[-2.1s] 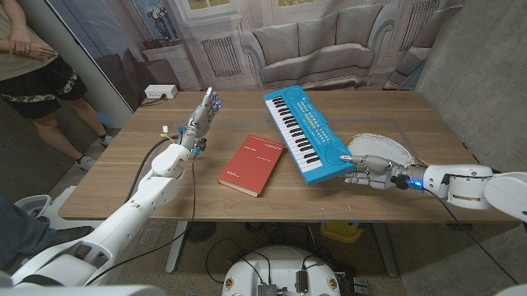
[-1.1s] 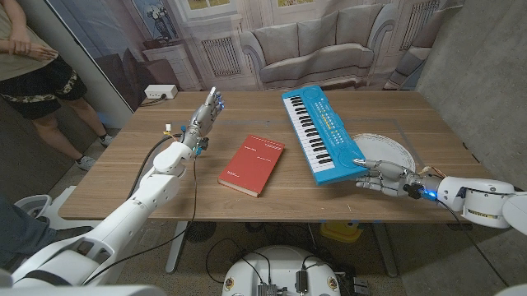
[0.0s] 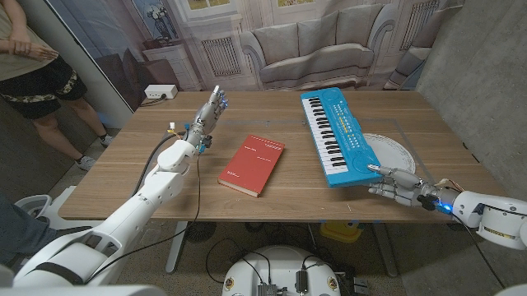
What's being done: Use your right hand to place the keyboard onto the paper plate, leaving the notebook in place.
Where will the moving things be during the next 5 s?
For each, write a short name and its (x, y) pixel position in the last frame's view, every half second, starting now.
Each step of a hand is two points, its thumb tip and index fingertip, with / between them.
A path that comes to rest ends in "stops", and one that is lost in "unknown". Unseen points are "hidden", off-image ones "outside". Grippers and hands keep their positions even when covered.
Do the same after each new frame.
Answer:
blue toy keyboard: (338, 136) (344, 139) (351, 142) (358, 146) (364, 150) (370, 154) (375, 156) (377, 159) (379, 160) (382, 161) (384, 161)
left robot hand: (217, 86)/(222, 91) (219, 87)/(224, 92) (222, 87)/(227, 92) (224, 88)/(229, 93) (225, 87)/(230, 92) (227, 87)/(232, 92) (230, 86)/(235, 91) stops
right robot hand: (367, 167)/(363, 178) (374, 171)/(369, 182) (381, 174)/(376, 186) (387, 178)/(382, 190) (393, 181)/(387, 194) (398, 185)/(391, 197) (402, 188)/(394, 201) (403, 191)/(394, 205) stops

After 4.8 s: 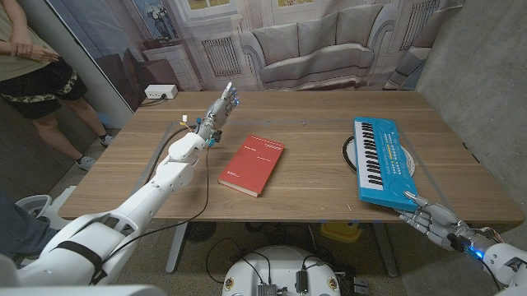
right robot hand: (404, 192)/(394, 208) (408, 192)/(397, 208) (407, 192)/(396, 207) (405, 191)/(394, 208) (407, 190)/(394, 210) (409, 189)/(394, 211) (411, 191)/(393, 213) (414, 191)/(392, 215) (417, 190)/(390, 215) (421, 189)/(391, 215) (427, 192)/(393, 217)

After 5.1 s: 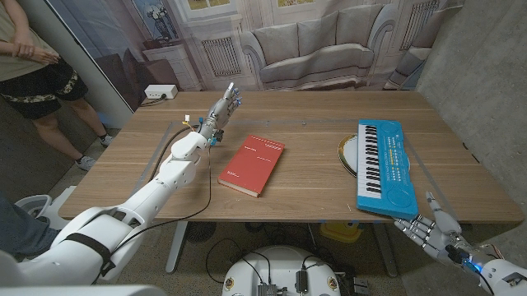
blue toy keyboard: (384, 167) (385, 168) (383, 162) (383, 164) (383, 165) (382, 164) (382, 162) (381, 161) (378, 161) (374, 163) (374, 163)
right robot hand: (428, 192)/(394, 217) (431, 194)/(396, 220) (429, 183)/(392, 210) (426, 181)/(394, 212) (422, 181)/(396, 215) (418, 178)/(397, 213) (413, 175)/(398, 212) (408, 172)/(399, 210) (403, 170)/(401, 207) (402, 165)/(405, 199) (403, 158)/(408, 196)

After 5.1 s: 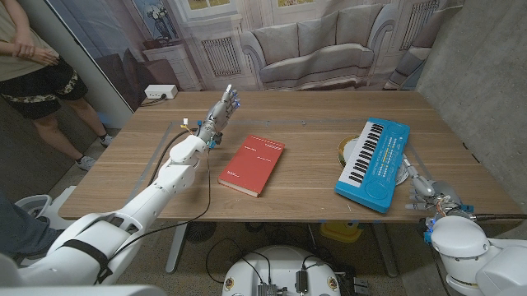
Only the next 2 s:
right robot hand: (403, 156)/(408, 196) (408, 152)/(407, 186) (411, 144)/(404, 171) (412, 135)/(403, 153) (411, 126)/(402, 139)

